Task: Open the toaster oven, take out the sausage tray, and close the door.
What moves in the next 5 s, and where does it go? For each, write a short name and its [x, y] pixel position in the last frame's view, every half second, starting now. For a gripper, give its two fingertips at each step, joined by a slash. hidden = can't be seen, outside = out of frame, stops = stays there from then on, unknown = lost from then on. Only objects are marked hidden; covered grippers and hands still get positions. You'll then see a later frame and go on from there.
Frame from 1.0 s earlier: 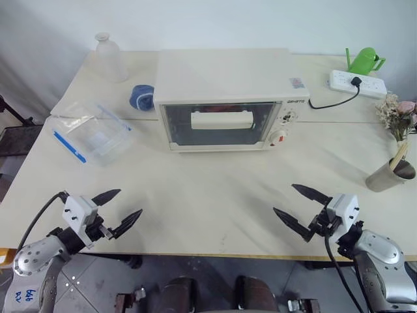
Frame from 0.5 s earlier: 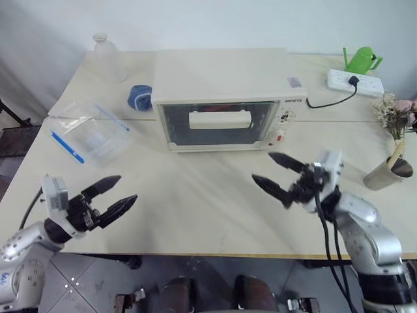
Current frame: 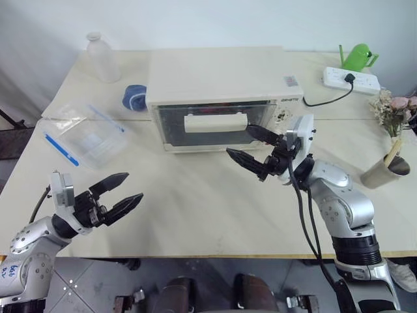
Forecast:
glass oven door with white handle: [214, 127] [213, 149] [211, 159] [209, 169] [212, 175] [207, 175] [208, 175] [210, 174] [212, 173] stops
metal baking tray: [214, 107] [214, 107] [212, 107] [210, 107] [212, 108] [208, 108] [209, 111] [210, 127] [211, 142] [211, 155] [206, 156]
red sausage: [207, 109] [207, 106] [205, 107] [203, 107] [206, 107] [201, 107] [201, 109] [200, 120] [200, 131] [196, 142] [190, 142]
red sausage: [218, 108] [218, 106] [216, 106] [214, 106] [216, 107] [211, 107] [213, 110] [217, 125] [221, 140] [221, 151] [217, 151]
left gripper: [129, 173]/[144, 194] [132, 139]/[141, 147] [149, 152]/[155, 159] [165, 166]/[168, 170] [153, 170]/[164, 179] [140, 160]/[162, 178] [153, 145]/[173, 162] [152, 147]/[169, 160] [151, 150]/[165, 157] [160, 159]/[168, 161] [172, 161]/[171, 164]
right gripper: [246, 127]/[226, 149] [244, 156]/[225, 188] [244, 146]/[225, 177] [245, 136]/[224, 167] [219, 123]/[204, 151] [212, 107]/[203, 125] [209, 120]/[208, 125] [213, 139]/[213, 144] [217, 157]/[218, 163] [217, 171]/[220, 176] [214, 174]/[217, 178]

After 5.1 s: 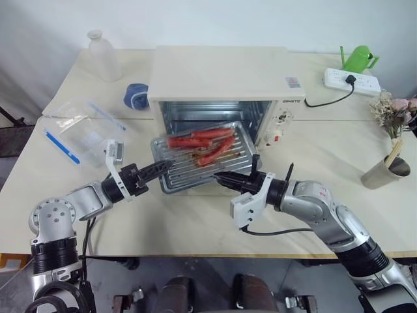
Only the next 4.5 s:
glass oven door with white handle: [213, 173] [210, 173] [215, 172] [214, 173] [214, 170] [214, 152] [218, 125] [221, 124] stops
metal baking tray: [205, 156] [201, 164] [176, 185] [134, 187] [100, 191] [99, 189] [143, 198] [207, 193] [235, 192] [238, 193]
red sausage: [189, 142] [186, 169] [161, 186] [125, 194] [93, 205] [92, 204] [132, 207] [189, 199] [220, 191] [229, 186]
red sausage: [212, 133] [210, 159] [182, 171] [143, 173] [107, 180] [106, 179] [152, 187] [212, 192] [241, 191] [248, 186]
red sausage: [216, 151] [225, 168] [205, 178] [168, 173] [133, 169] [131, 168] [177, 183] [235, 201] [258, 209] [261, 209]
left gripper: [175, 161]/[172, 165] [169, 174]/[167, 177] [147, 198]/[146, 201] [114, 209]/[115, 212] [87, 222]/[89, 226] [85, 221]/[88, 225] [121, 221]/[122, 224] [174, 200]/[172, 203] [204, 188]/[201, 191] [211, 187]/[207, 190]
right gripper: [214, 174]/[216, 179] [216, 176]/[219, 188] [234, 160]/[229, 195] [267, 158]/[259, 180] [266, 177]/[266, 179] [266, 156]/[266, 160] [282, 150]/[277, 163] [308, 186]/[294, 215] [321, 195]/[302, 223] [322, 193]/[302, 220]

